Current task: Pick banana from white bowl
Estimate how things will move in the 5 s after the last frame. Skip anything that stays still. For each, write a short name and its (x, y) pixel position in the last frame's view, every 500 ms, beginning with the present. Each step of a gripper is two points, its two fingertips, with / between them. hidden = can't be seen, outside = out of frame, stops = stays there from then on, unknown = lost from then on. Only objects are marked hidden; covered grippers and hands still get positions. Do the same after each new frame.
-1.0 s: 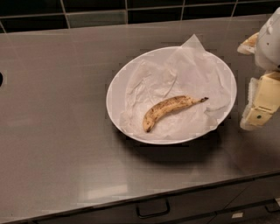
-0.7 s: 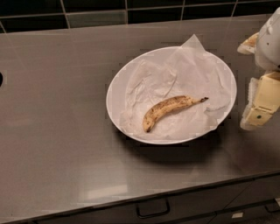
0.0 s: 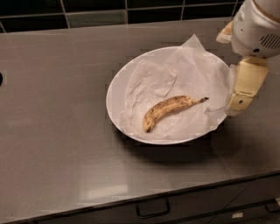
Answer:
robot gripper: (231, 113)/(219, 40) (209, 106)/(193, 43) (189, 104)/(175, 59) (180, 107)/(170, 72) (177, 111)/(166, 80) (175, 113)/(167, 87) (173, 116)/(165, 90) (171, 120)/(163, 93) (171, 123)/(164, 95) (172, 123)/(165, 95) (173, 124)/(166, 97)

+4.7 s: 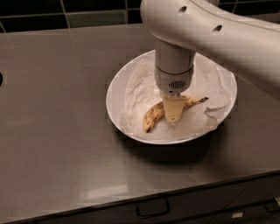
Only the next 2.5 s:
spotted yellow banana: (169, 108) (169, 108) (168, 110) (168, 113) (167, 114) (173, 106)
robot gripper: (173, 124)/(165, 96) (173, 125)/(166, 97) (173, 124)/(167, 101) (172, 123)/(168, 105) (172, 122)/(168, 107) (176, 114)/(170, 96)

